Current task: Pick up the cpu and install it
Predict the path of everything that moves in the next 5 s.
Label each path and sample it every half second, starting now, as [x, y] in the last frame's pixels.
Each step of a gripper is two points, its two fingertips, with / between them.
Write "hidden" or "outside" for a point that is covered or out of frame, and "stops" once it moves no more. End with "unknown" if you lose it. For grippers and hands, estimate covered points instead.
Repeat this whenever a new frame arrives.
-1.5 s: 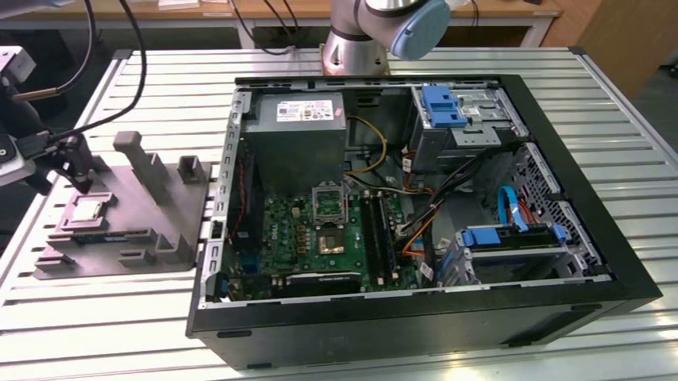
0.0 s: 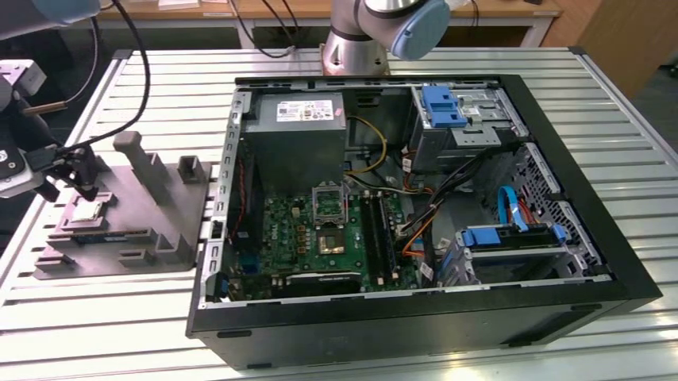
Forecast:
gripper: [98, 202]/[64, 204] [101, 205]/[68, 207] [107, 208]/[67, 210] [110, 211]/[70, 213] [113, 214]/[73, 216] stops

